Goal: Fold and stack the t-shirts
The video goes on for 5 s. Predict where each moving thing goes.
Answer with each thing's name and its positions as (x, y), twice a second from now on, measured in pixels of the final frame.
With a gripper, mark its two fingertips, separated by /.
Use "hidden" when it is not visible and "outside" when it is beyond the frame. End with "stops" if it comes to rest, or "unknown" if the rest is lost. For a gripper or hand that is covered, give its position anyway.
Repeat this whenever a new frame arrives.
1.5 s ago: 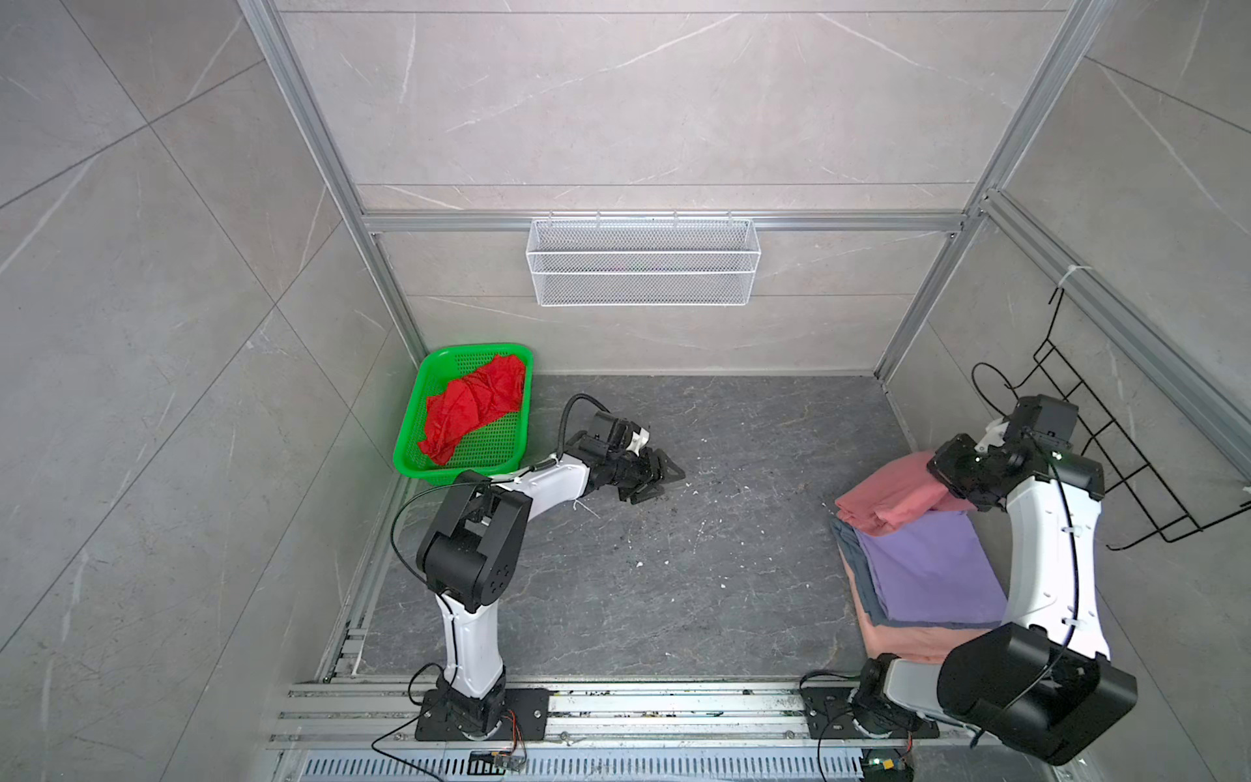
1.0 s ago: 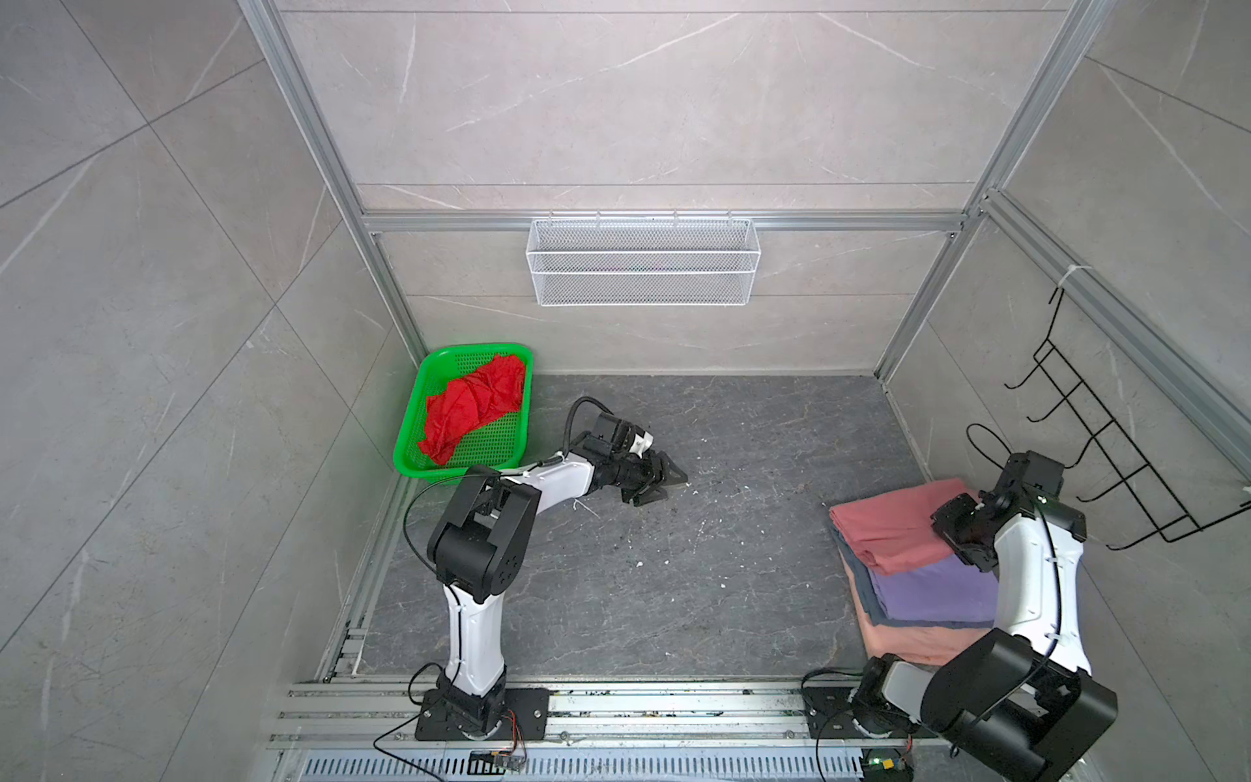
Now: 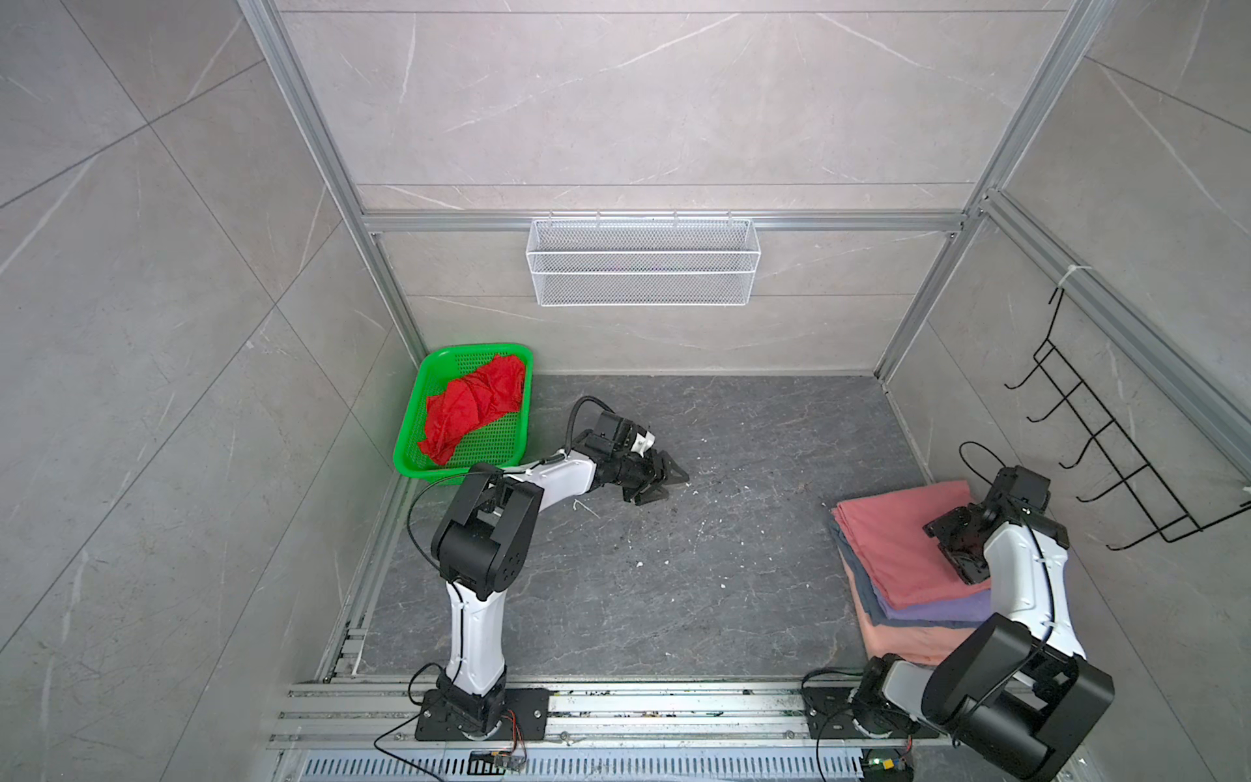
robot's left gripper: (670, 492)/(688, 478) (667, 494)/(686, 480) (642, 469)/(668, 461) (518, 481)/(568, 473) (454, 520)/(504, 505) (462, 504)/(511, 494) stops
robot's right gripper: (935, 535)/(959, 566) (934, 564)/(958, 596) (883, 474)/(913, 500) (783, 455)/(832, 468) (778, 466)/(827, 478) (797, 469)/(849, 484) (801, 473)/(854, 489) (802, 479)/(856, 492) (808, 485)/(859, 494) (792, 481)/(840, 485) (792, 481)/(840, 485)

